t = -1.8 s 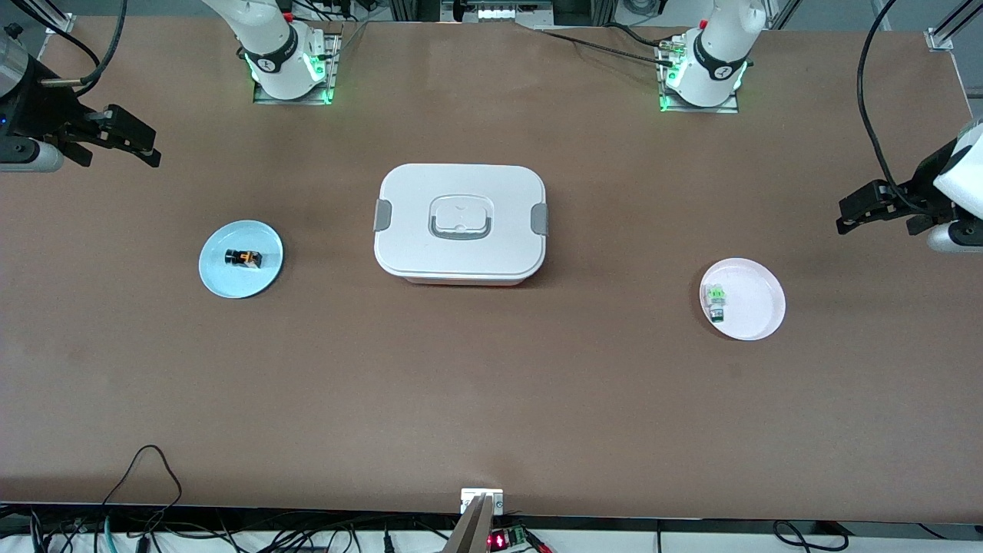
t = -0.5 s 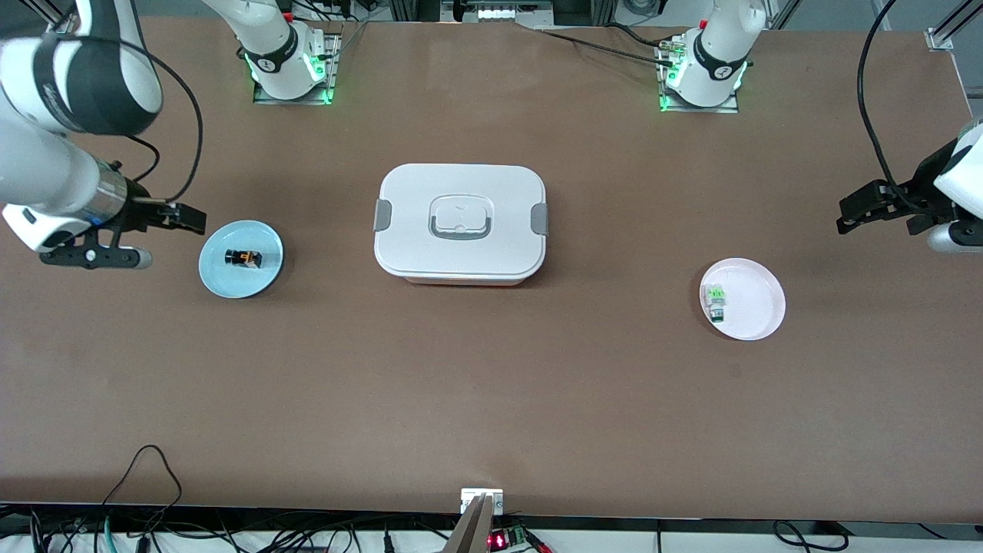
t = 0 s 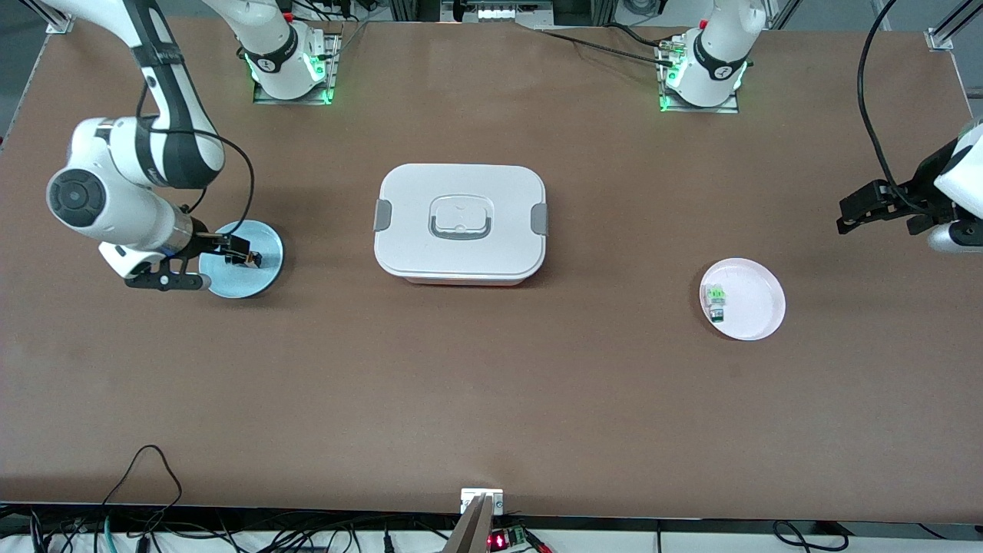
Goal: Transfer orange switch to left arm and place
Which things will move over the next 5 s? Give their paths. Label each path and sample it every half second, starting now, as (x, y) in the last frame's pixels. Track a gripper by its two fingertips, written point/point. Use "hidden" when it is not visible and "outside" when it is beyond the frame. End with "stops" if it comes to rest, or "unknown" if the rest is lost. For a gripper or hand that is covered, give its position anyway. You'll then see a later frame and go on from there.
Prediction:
orange and black switch: (243, 258) (243, 258) (243, 258) (243, 258) (243, 258) (243, 260) (261, 268) (322, 253) (409, 211) (495, 163) (558, 124)
robot's left gripper: (842, 228)/(907, 229) (842, 228)/(907, 229) (843, 228)/(908, 229) (843, 228)/(908, 229) (843, 228)/(907, 228) (843, 228)/(908, 228) (840, 227)/(905, 228) (820, 218)/(882, 221) (765, 221)/(812, 228) (717, 207)/(727, 212) (686, 206)/(679, 188)
robot's right gripper: (197, 251)/(242, 253) (214, 264)/(255, 264) (218, 261)/(258, 261) (224, 258)/(263, 258) (230, 259)/(259, 259) (224, 266)/(254, 265) (242, 277)/(276, 269) (308, 266)/(343, 249) (399, 232)/(434, 205) (481, 188)/(514, 152) (545, 152)/(579, 108)

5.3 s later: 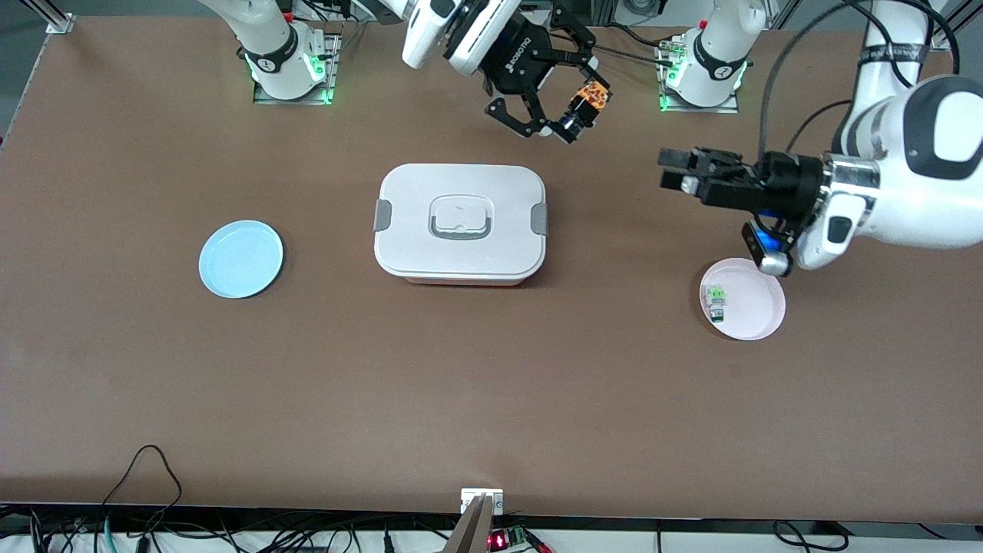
orange and black switch: (582, 112) (587, 111) (587, 111) (587, 111) (588, 112) (588, 112) (614, 140) (656, 190) (701, 235) (725, 263) (746, 290)
robot's left gripper: (659, 175)/(657, 156) (624, 132)/(628, 109) (606, 116)/(613, 95) (585, 115)/(593, 97) (583, 111)/(587, 100) (585, 112)/(589, 102) (615, 134)/(616, 125) (652, 184)/(656, 176) (689, 221)/(700, 218) (744, 275)/(758, 275) (755, 300)/(769, 301)
robot's right gripper: (573, 138)/(607, 92) (578, 138)/(611, 91) (578, 138)/(611, 91) (578, 138)/(611, 91) (578, 138)/(611, 91) (575, 138)/(612, 87) (569, 140)/(613, 78) (525, 187)/(570, 134) (414, 239)/(460, 202) (272, 236)/(322, 214) (183, 219)/(237, 209)

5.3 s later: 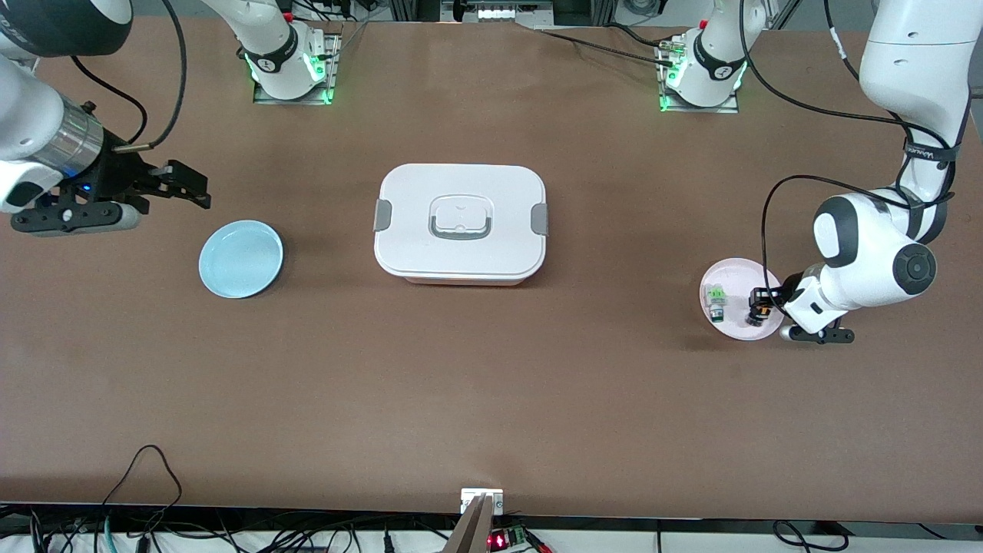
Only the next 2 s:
robot's left gripper: (752, 302)/(766, 302) (750, 300)/(774, 301) (765, 299)/(805, 300) (810, 285)/(857, 287) (866, 219)/(927, 226)
robot's right gripper: (149, 208)/(205, 203) (117, 186)/(177, 188) (112, 183)/(173, 185) stops

